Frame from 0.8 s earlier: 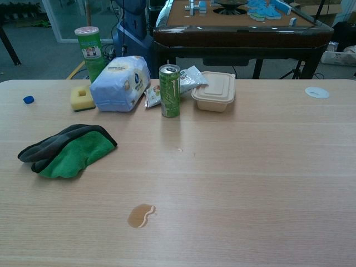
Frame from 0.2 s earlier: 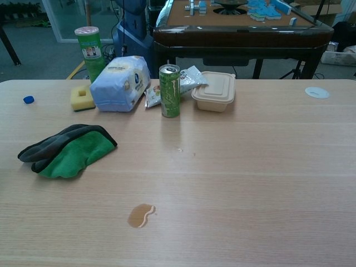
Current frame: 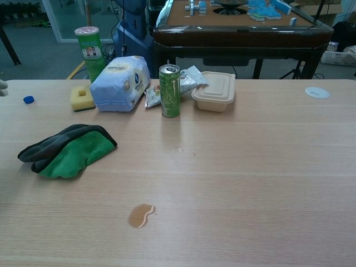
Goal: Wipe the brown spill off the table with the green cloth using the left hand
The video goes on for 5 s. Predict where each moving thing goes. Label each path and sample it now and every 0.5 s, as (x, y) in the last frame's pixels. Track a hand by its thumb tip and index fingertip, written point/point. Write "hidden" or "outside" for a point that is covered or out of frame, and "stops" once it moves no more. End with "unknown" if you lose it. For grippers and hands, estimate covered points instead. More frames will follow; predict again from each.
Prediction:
green and dark gray cloth: (69, 150) (69, 150) (69, 151) (66, 156) (62, 164) (74, 173) (110, 198) (131, 217) (110, 205) (108, 206) (127, 221)
five-fingered robot hand: (0, 131)/(8, 93) (32, 143)/(58, 107) (53, 154)/(90, 120) (59, 162)/(85, 138) (67, 164)/(73, 149) (83, 170)/(83, 150) (117, 198)/(120, 175) (135, 221)/(140, 200) (115, 210)/(120, 193) (113, 214)/(119, 197) (132, 230)/(139, 213)

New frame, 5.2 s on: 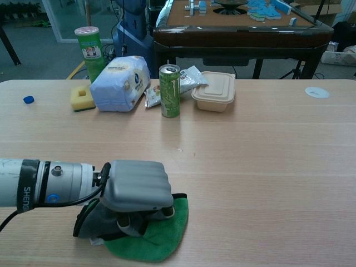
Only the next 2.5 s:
green and dark gray cloth: (135, 226) (106, 195) (102, 185) (99, 142) stops
five-fingered robot hand: (140, 235)/(146, 217) (113, 202)/(118, 186) (109, 191)/(113, 175) (108, 143)/(113, 124) (100, 130)/(124, 95) (56, 117)/(80, 73)

